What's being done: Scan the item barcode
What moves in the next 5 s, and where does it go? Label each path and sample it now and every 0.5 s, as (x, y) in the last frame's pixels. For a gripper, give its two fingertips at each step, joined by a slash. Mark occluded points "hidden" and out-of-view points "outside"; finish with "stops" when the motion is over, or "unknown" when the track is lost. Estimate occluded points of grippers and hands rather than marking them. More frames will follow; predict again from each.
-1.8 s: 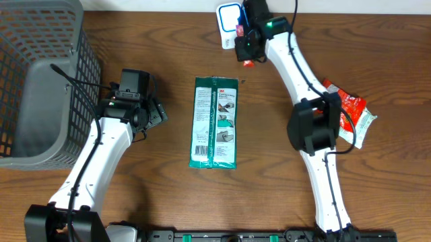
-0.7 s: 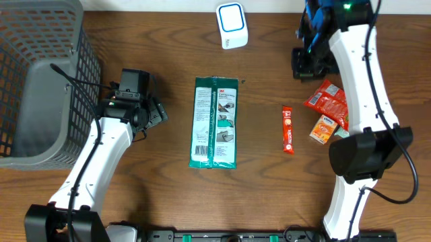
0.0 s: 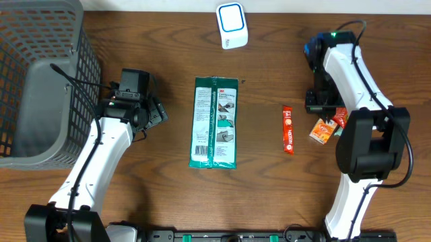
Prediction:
robot's right gripper: (328, 123)/(328, 123) (328, 133)/(329, 133) (305, 130)/(320, 131) (273, 128)/(277, 129) (275, 132)/(281, 133) (280, 127)/(293, 128) (284, 135)/(297, 136) (291, 138)/(291, 138) (309, 118)/(309, 118) (282, 121)/(282, 121) (290, 130)/(291, 130)

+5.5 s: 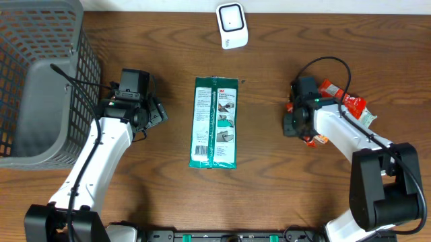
robot's left gripper: (130, 123)/(156, 112) (137, 122)/(154, 114) (133, 124)/(158, 113) (132, 124)/(159, 112) (132, 124)/(159, 112) (132, 123)/(159, 112) (156, 117)/(157, 117) (183, 122)/(186, 121) (192, 129)/(195, 128) (194, 130)/(198, 129) (194, 130)/(199, 129)
robot's right gripper: (288, 129)/(299, 129) (260, 124)/(275, 124) (296, 127)/(308, 127) (296, 141)/(307, 140) (287, 143)/(300, 143) (284, 127)/(298, 126) (243, 115)/(260, 113) (233, 127)/(252, 127) (231, 128)/(249, 128) (226, 129)/(239, 130) (217, 135)/(228, 137)

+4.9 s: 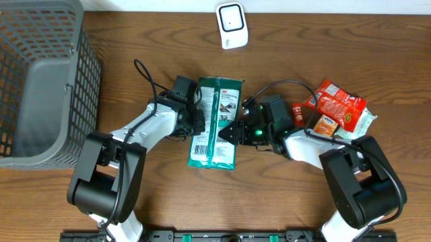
green 3M package: (215, 123) (214, 122) (214, 122) (214, 123) (213, 125) (213, 125) (218, 122) (231, 104) (249, 80) (244, 50) (240, 32)
robot's left gripper: (194, 130)/(199, 129) (194, 130)/(199, 129) (193, 129)/(200, 129) (193, 130)/(201, 129) (157, 113)/(177, 107) (128, 123)/(152, 114) (120, 125)/(148, 114) stops
robot's right gripper: (220, 135)/(230, 136) (212, 134)/(220, 134) (215, 133)/(216, 132) (215, 134)/(215, 134) (215, 136)/(215, 136) (216, 137)/(216, 137) (217, 137)/(217, 137) (234, 134)/(234, 134) (255, 99)/(255, 99) (264, 53)/(264, 53) (238, 31)/(238, 31)

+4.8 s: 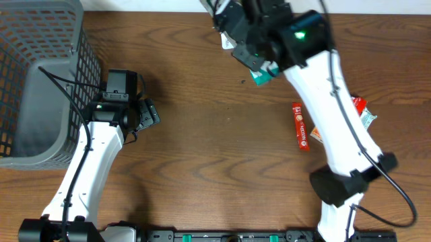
green 3M package: (240, 32) hidden (217, 1) (210, 7) (206, 10) (233, 23) (268, 39) (257, 95) (244, 108) stops
robot's right gripper: (246, 42)/(246, 42) (230, 8)/(230, 8) outside (215, 13)/(215, 13) (214, 25)/(214, 25) (227, 8)/(227, 8) (273, 54)/(273, 54) (261, 103)/(261, 103) (250, 117)/(277, 113) (250, 114)/(278, 111) (248, 111)/(276, 110)

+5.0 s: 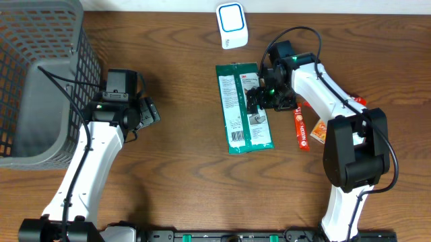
robot's right gripper: (248, 111)/(276, 110) (248, 111)/(276, 110) (248, 110)/(276, 109) (234, 114)/(262, 109) (233, 100)/(265, 85) (301, 94)/(343, 80) (339, 143)/(388, 121) (330, 193)/(374, 174) (316, 166)/(360, 151) (319, 133)/(365, 125) (312, 135)/(349, 134)

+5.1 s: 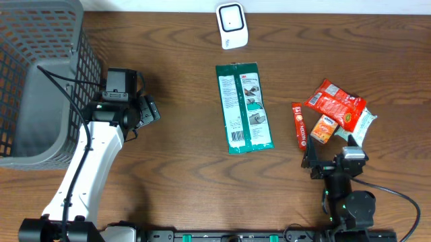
robot's left gripper: (121, 120)/(149, 110) (121, 120)/(149, 110) (121, 120)/(149, 110) (121, 120)/(149, 110) (121, 120)/(149, 110) (120, 120)/(148, 110) (92, 112)/(124, 97) (71, 150)/(105, 134) (72, 165)/(103, 150) (74, 131)/(105, 125) (98, 132)/(125, 125)

